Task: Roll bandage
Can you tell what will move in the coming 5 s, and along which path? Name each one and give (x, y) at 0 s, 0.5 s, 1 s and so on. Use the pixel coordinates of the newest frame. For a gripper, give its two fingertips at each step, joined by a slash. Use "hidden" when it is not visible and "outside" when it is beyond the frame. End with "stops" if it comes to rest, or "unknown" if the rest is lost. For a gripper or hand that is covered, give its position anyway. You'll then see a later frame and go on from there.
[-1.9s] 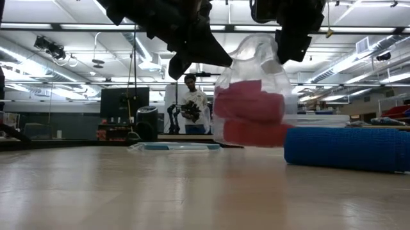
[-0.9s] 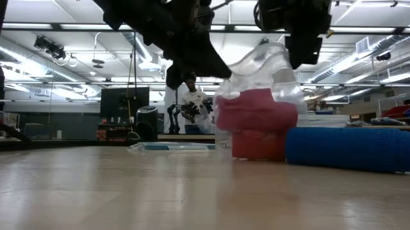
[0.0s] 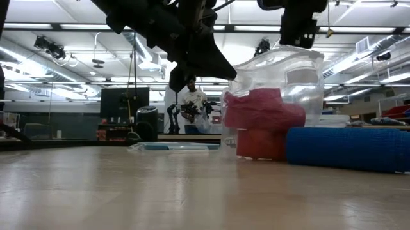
robot's left gripper: (235, 76)/(235, 76) (237, 73)/(237, 73) (239, 70)/(239, 70) (240, 68)/(240, 68) (243, 63)/(243, 63) (243, 64)/(243, 64) (243, 64)/(243, 64) (243, 64)/(243, 64) (241, 68)/(241, 68) stops
robot's right gripper: (282, 35)/(282, 45) (285, 53)/(284, 65) (283, 81)/(285, 87) (282, 85)/(287, 89) (274, 82)/(279, 86) (275, 56)/(278, 62) (325, 11)/(323, 22) (368, 33)/(359, 55) (356, 102)/(355, 122) (373, 95)/(368, 116) (363, 109)/(358, 124)

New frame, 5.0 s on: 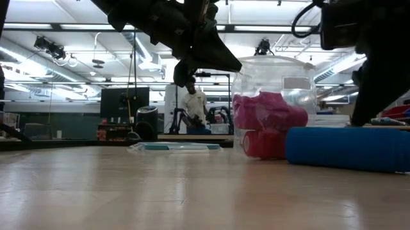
blue bandage roll: (354, 149) (354, 149) (360, 148) (363, 148) (361, 137) (358, 83) (343, 50) (288, 30) (302, 43) (299, 46) (286, 43)
robot's right gripper: (363, 109)/(358, 124) (379, 138)/(367, 148) (409, 144)/(401, 158) outside/(398, 151) outside/(398, 148) outside (372, 33)/(368, 47) (312, 17)/(310, 28) (328, 31)/(322, 41) (324, 42)/(319, 51) (308, 37)/(302, 44)

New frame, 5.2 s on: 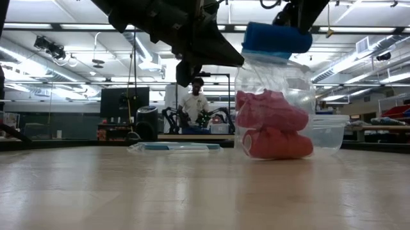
clear plastic zip bag: (275, 107) (272, 109) (270, 111) (273, 110) (276, 107) (272, 108) (266, 110) (266, 109) (267, 107) (268, 106) (259, 105)
pink bandage roll: (272, 112) (270, 112) (268, 111) (268, 112) (265, 109) (263, 108) (263, 109) (263, 108) (262, 107) (261, 107) (252, 106)
red bandage roll: (278, 144) (276, 144) (274, 144) (275, 144) (274, 143) (272, 143) (269, 143) (270, 143) (271, 143) (272, 143) (255, 142)
blue bandage roll: (277, 40) (281, 51) (284, 62) (288, 61) (292, 59) (292, 64) (288, 71) (288, 71) (289, 70) (290, 69) (278, 64)
robot's right gripper: (300, 36)/(294, 42) (308, 48)/(299, 55) (311, 59)/(303, 64) (305, 57)/(298, 63) (312, 59)/(303, 64) (315, 65)/(308, 70) (313, 60)/(308, 67) (316, 56)/(312, 64) (308, 59)/(305, 67) (313, 60)/(310, 67) (308, 46)/(304, 55)

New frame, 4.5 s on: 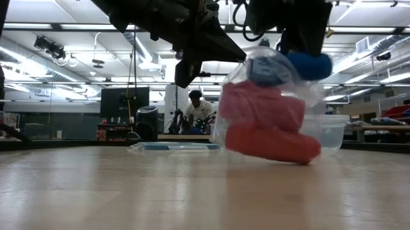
clear plastic zip bag: (268, 106) (259, 105) (249, 103) (248, 98) (240, 86) (250, 85) (265, 86) (270, 86) (267, 85) (267, 84) (269, 81)
pink bandage roll: (261, 107) (252, 106) (243, 104) (240, 97) (228, 95) (237, 93) (253, 91) (259, 90) (256, 89) (258, 86) (262, 83)
red bandage roll: (272, 143) (255, 142) (238, 140) (232, 134) (215, 125) (228, 123) (249, 123) (256, 123) (251, 122) (254, 119) (261, 116)
blue bandage roll: (290, 69) (278, 64) (267, 59) (267, 52) (262, 47) (268, 47) (277, 48) stops
robot's left gripper: (245, 58)/(245, 58) (245, 58)/(245, 58) (245, 60)/(245, 59) (246, 57)/(246, 57) (253, 43)/(253, 42) (254, 40)/(254, 39) (255, 38)/(255, 37) (255, 38)/(255, 37) (255, 38)/(255, 37) (255, 35)/(256, 35) (257, 32)/(257, 31)
robot's right gripper: (313, 60)/(310, 67) (308, 46)/(304, 55) (285, 47)/(284, 56) (284, 32)/(283, 43) (289, 22)/(286, 41) (297, 15)/(296, 35) (312, 7)/(312, 24) (306, 21)/(304, 36) (300, 22)/(298, 40) (303, 19)/(302, 33) (303, 27)/(303, 42)

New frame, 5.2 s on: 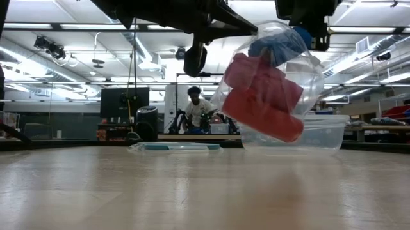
clear plastic zip bag: (270, 80) (276, 68) (277, 59) (279, 51) (274, 46) (270, 51) (279, 63) (305, 77) (330, 97) (329, 98) (317, 92)
pink bandage roll: (263, 82) (269, 70) (269, 62) (266, 55) (258, 52) (254, 59) (265, 71) (292, 85) (314, 102) (309, 103) (295, 97)
red bandage roll: (263, 116) (271, 104) (269, 95) (264, 88) (250, 84) (244, 88) (262, 102) (305, 122) (339, 144) (328, 148) (303, 143)
blue bandage roll: (281, 46) (285, 33) (287, 24) (288, 14) (285, 10) (284, 16) (294, 23) (313, 23) (324, 36) stops
robot's left gripper: (257, 30)/(257, 30) (260, 19)/(260, 19) (263, 7)/(263, 6) (261, 11)/(261, 10) (262, 5)/(262, 5) (261, 5)/(262, 5) (259, 20)/(259, 20) (262, 30)/(262, 29) (274, 57)/(275, 56) (279, 44)/(280, 44) (280, 41)/(280, 41)
robot's right gripper: (292, 25)/(294, 41) (308, 13)/(308, 34) outside/(298, 33) outside/(309, 13) outside/(306, 11) outside/(305, 8) outside/(316, 23) outside/(334, 10) outside/(353, 28) (330, 2)/(331, 31) (341, 8)/(340, 39)

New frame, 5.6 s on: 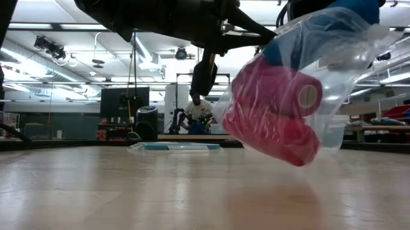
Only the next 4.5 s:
clear plastic zip bag: (301, 87) (288, 80) (279, 68) (313, 75) (302, 76) (310, 74) (312, 73) (310, 71) (307, 70) (320, 65)
pink bandage roll: (277, 88) (258, 89) (248, 82) (295, 88) (289, 80) (305, 79) (310, 77) (306, 74) (302, 72) (314, 67)
red bandage roll: (271, 133) (248, 129) (233, 116) (298, 128) (284, 120) (308, 119) (315, 117) (309, 114) (303, 112) (322, 108)
blue bandage roll: (321, 33) (309, 31) (291, 29) (303, 26) (302, 29) (310, 26) (314, 24) (314, 23) (314, 23) (322, 15)
robot's left gripper: (280, 40)/(280, 39) (278, 39)/(278, 39) (280, 28)/(280, 28) (283, 23)/(283, 23) (283, 18)/(283, 18) (284, 17)/(284, 16) (285, 15)/(285, 14) (286, 11)/(286, 11) stops
robot's right gripper: outside/(358, 27) outside/(333, 27) (308, 1)/(309, 26) outside/(291, 22) (284, 7)/(285, 26) outside/(292, 16) outside/(356, 11) outside/(331, 17) outside/(315, 29) outside/(321, 16)

